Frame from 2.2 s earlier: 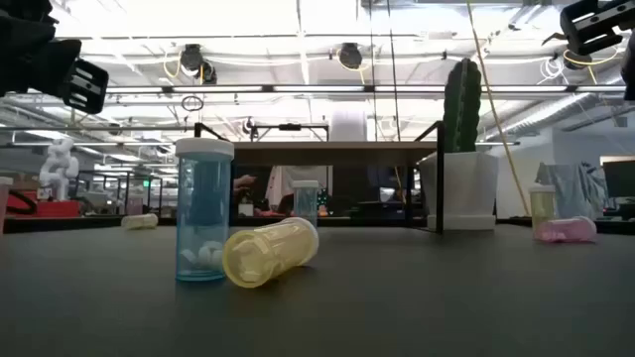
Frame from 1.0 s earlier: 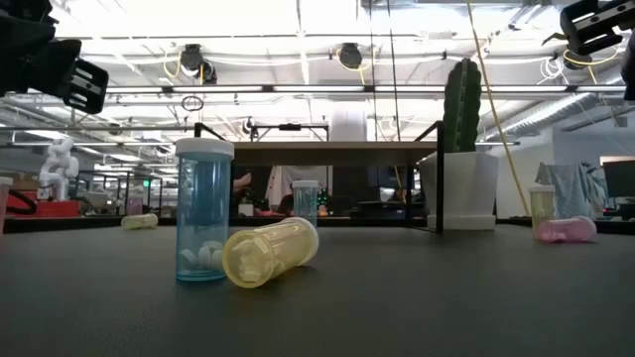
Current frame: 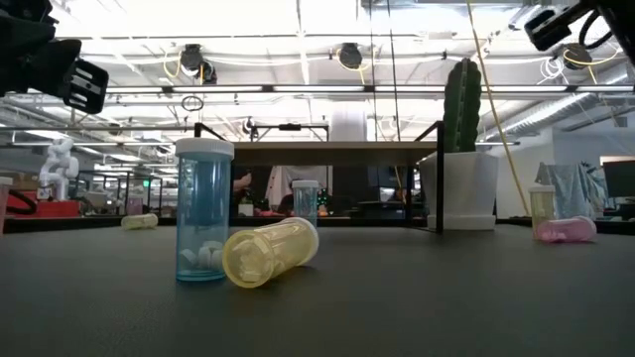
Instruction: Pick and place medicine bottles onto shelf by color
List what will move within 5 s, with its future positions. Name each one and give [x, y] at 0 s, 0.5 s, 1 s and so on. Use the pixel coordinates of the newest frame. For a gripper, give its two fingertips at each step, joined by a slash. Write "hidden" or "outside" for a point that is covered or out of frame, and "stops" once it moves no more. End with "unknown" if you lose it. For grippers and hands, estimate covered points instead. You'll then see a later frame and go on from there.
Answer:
yellow pill bottle: [543, 212] [543, 212] [543, 212] [543, 212] [543, 212] [543, 212] [543, 212] [543, 212] [544, 212] [545, 211] [486, 127]
left gripper: [80, 43]/[55, 28] [88, 22]/[63, 8] outside outside outside [230, 19]/[236, 7] [224, 29]/[233, 18] [217, 42]/[229, 32] [214, 53]/[226, 44] [211, 63]/[223, 56] [215, 58]/[227, 50]
right gripper: outside [481, 25]/[486, 24] [446, 5]/[456, 1] outside [435, 41]/[436, 21] [515, 121]/[505, 94] [529, 160]/[533, 140] [528, 172]/[539, 165] [538, 187]/[539, 178] [549, 201]/[539, 191] [488, 115]/[483, 109]

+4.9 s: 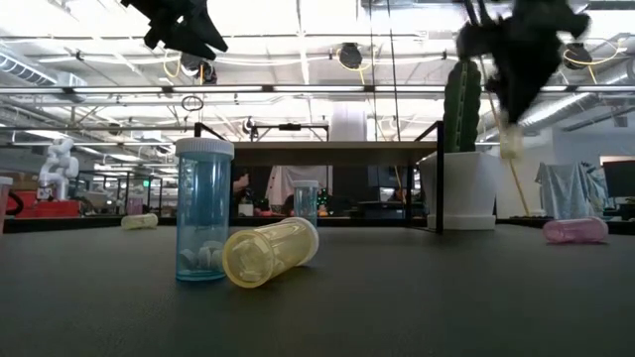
yellow pill bottle: [510, 136] [389, 89] [396, 136] stops
left gripper: [215, 58]/[227, 50] [215, 58]/[226, 50] [213, 60]/[225, 52] [212, 62]/[224, 53] [212, 63]/[223, 55] [211, 67]/[222, 59] [209, 67]/[221, 61] [236, 36]/[247, 23] [270, 42]/[283, 20] [276, 39]/[287, 11] [230, 49]/[241, 25]
right gripper: [512, 123]/[506, 117] [391, 83]/[389, 76] [396, 132]/[395, 126] [394, 135]/[395, 129] [391, 138]/[395, 132] [390, 139]/[396, 133] [394, 102]/[388, 98] [400, 24]/[405, 16] [419, 46]/[426, 32] [402, 97]/[409, 67] [346, 95]/[349, 64]

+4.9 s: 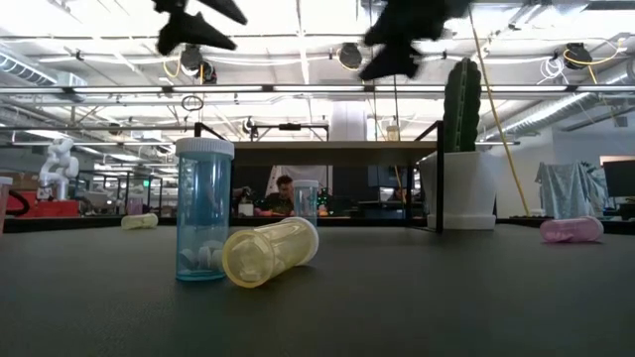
blue pill bottle: [306, 209] [306, 209] [306, 209] [306, 209] [321, 179] [341, 141] [358, 116] [360, 134] stops
left gripper: [236, 48]/[247, 23] [206, 56]/[215, 35] [200, 65]/[207, 46] [200, 65]/[208, 46] [202, 65]/[211, 45] [203, 64]/[214, 44] [204, 64]/[216, 44] [204, 64]/[217, 45] [204, 64]/[217, 45] [204, 64]/[217, 44] [203, 61]/[214, 40]
right gripper: [358, 77]/[363, 42] [297, 167]/[295, 156] [297, 189]/[293, 181] [302, 193]/[298, 186] [319, 165]/[315, 159] [338, 130]/[336, 125] [355, 107]/[353, 103] [357, 128]/[354, 125] [356, 130]/[356, 127] [353, 128]/[364, 126] outside

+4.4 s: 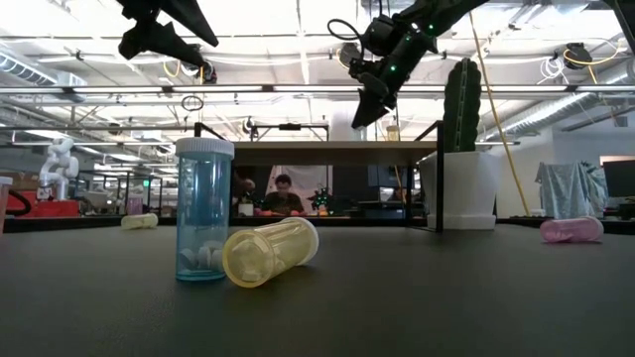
left gripper: [204, 64]/[217, 45] [204, 61]/[214, 40] [203, 58]/[211, 36] [192, 57]/[196, 33] [165, 57]/[163, 30] [114, 77]/[112, 54] [100, 71]/[101, 48] [104, 68]/[108, 46] [124, 66]/[129, 45] [148, 64]/[155, 44] [184, 67]/[194, 41]
right gripper: [353, 128]/[364, 126] outside outside outside [385, 18]/[418, 53] [489, 55]/[538, 65] [529, 170]/[584, 180] [534, 219]/[589, 235] outside outside outside

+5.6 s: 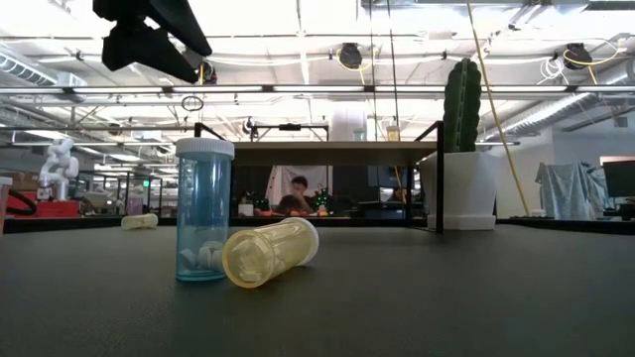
left gripper: [197, 80]/[210, 55] [204, 87]/[218, 62] [206, 89]/[221, 65] [206, 89]/[220, 65] outside outside outside outside outside outside outside

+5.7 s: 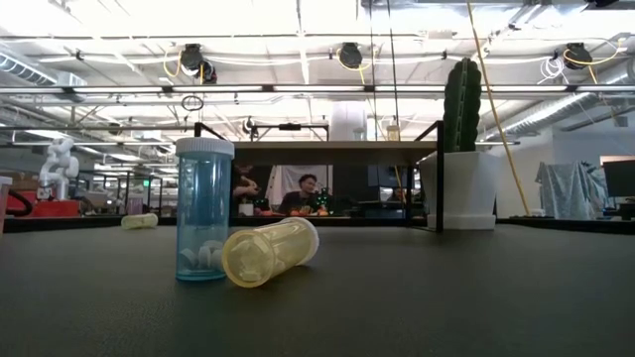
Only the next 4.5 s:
pink pill bottle: hidden hidden hidden hidden hidden hidden hidden [316, 111] [324, 134] [324, 138]
left gripper: outside outside outside outside outside outside outside [229, 29]/[243, 25] [233, 48]/[245, 44] [235, 53]/[249, 47]
right gripper: outside outside outside outside outside outside outside [313, 101]/[319, 100] [319, 126]/[326, 124] [319, 131]/[327, 130]

